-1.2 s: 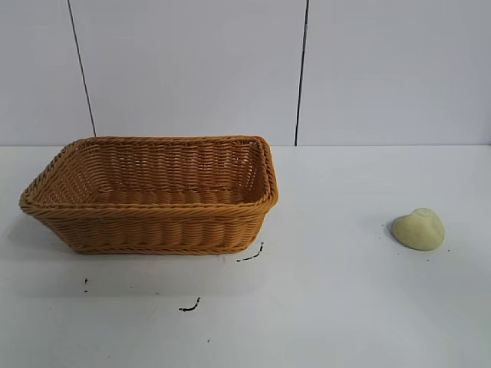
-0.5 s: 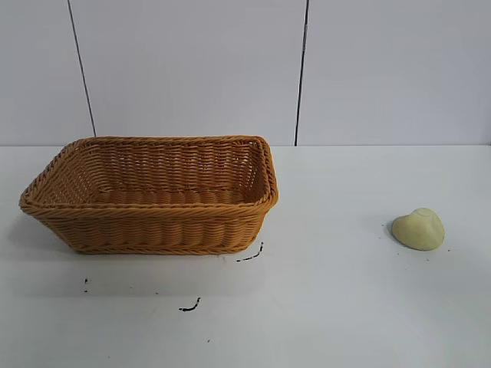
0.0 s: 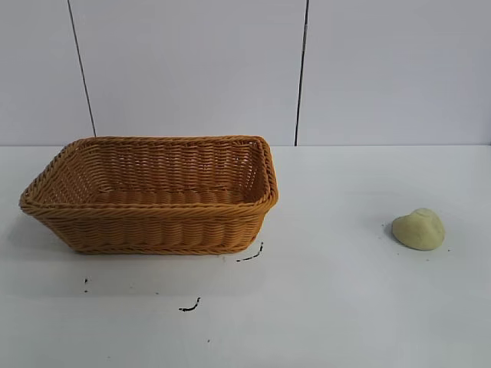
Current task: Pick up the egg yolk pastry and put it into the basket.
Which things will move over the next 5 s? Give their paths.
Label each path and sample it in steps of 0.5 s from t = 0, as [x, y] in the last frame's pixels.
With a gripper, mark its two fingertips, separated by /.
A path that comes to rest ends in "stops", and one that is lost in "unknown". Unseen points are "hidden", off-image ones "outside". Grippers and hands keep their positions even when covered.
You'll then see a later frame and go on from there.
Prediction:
pale yellow egg yolk pastry: [419, 229] [419, 229] [419, 229] [419, 229] [419, 229] [419, 229] [421, 217] [425, 186] [430, 155] [416, 86] [319, 62]
black robot gripper: outside outside outside [427, 180]/[488, 178] [413, 199]/[475, 198] [398, 219]/[461, 217] [394, 220]/[453, 216] [406, 192]/[453, 183] [418, 164]/[453, 149] [403, 96]/[439, 80] [307, 69]/[341, 53]

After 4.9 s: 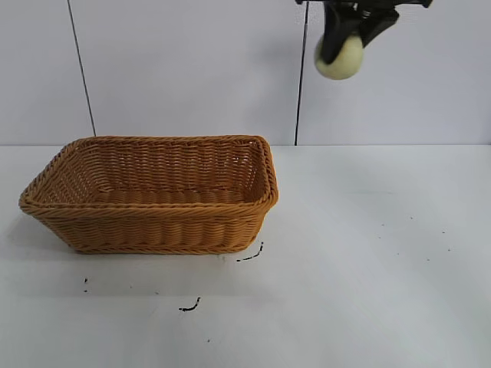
pale yellow egg yolk pastry: [339, 56] [214, 92] [167, 159] [165, 194] stops
black robot gripper: [327, 64]/[361, 48] [203, 100]/[235, 85] [157, 166]/[186, 153] [147, 191]/[189, 179] [170, 161]/[231, 148] [255, 116]/[314, 111] [327, 78]/[384, 79] outside outside outside outside

